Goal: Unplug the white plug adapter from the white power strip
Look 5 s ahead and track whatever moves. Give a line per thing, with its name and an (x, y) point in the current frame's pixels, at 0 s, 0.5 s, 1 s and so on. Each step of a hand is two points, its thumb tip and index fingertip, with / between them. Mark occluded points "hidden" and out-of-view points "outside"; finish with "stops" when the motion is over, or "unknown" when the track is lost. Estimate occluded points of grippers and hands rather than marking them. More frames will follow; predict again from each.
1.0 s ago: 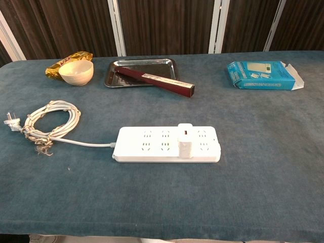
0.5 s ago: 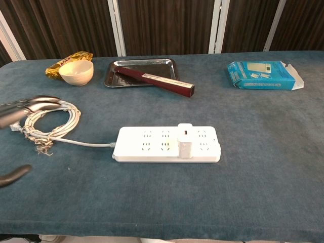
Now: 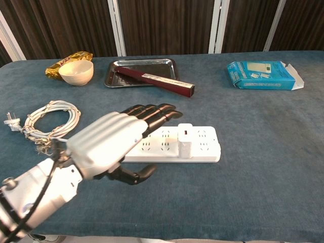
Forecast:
white plug adapter: (185, 141) (185, 141) (185, 141) (185, 141) (182, 141) (176, 138) (174, 138) (171, 143) (169, 142) (139, 101) (66, 117)
white power strip: (167, 144) (167, 144) (167, 144) (167, 144) (165, 145) (162, 143) (159, 143) (151, 149) (147, 153) stops
left robot hand: (155, 167)/(182, 114) (181, 166)/(206, 121) (192, 162)/(214, 119) (193, 159)/(210, 124) (191, 158)/(202, 136) (186, 154)/(196, 133) (183, 154)/(193, 134) (181, 159)/(190, 140) (178, 155)/(187, 137) (152, 116)/(162, 94) (77, 130)/(90, 106)
right robot hand: outside outside outside outside outside (268, 154)/(228, 118) (238, 173)/(200, 144) (227, 173)/(189, 146) (223, 176)/(186, 151) (232, 139)/(196, 112) (294, 104)/(252, 68)

